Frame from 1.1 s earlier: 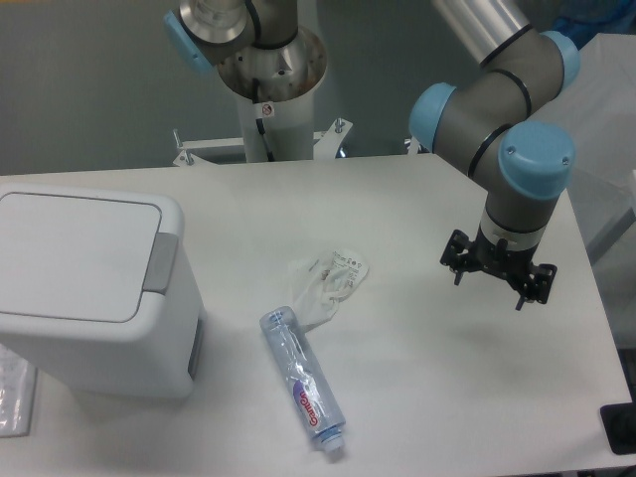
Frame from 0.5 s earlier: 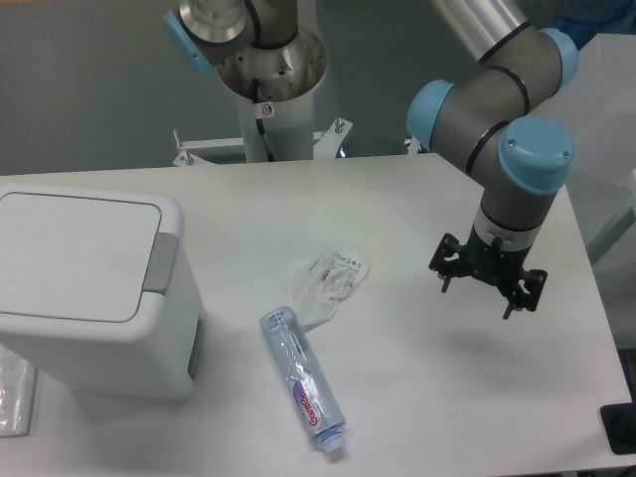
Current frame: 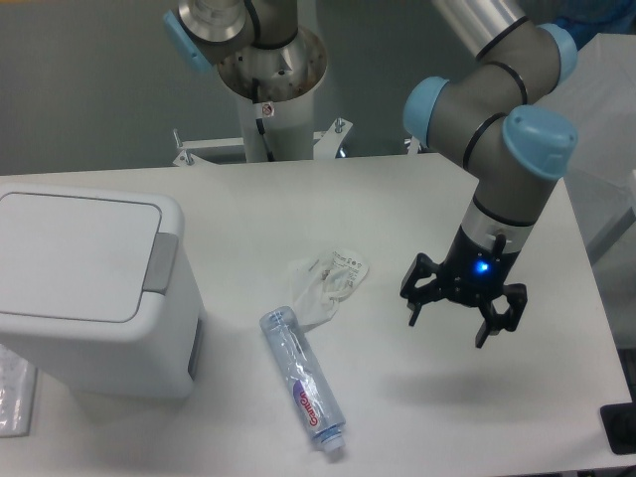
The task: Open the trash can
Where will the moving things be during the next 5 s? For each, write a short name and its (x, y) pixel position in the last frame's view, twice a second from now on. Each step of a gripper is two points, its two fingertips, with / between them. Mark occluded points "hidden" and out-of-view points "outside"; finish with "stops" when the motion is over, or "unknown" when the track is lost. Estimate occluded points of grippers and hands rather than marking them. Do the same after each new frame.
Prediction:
white trash can lid: (75, 256) (75, 256) (75, 256) (75, 256) (75, 256) (70, 251) (45, 229) (20, 206) (6, 199) (6, 209) (6, 220)
gripper: (476, 343)/(414, 323) (469, 362)/(404, 344) (443, 369)/(378, 351) (392, 357)/(323, 336) (319, 315)/(249, 289) (250, 296)/(182, 266) (228, 297)/(161, 266) (229, 300)/(162, 269) (242, 299)/(174, 268) (368, 319)/(295, 295) (487, 348)/(422, 328)

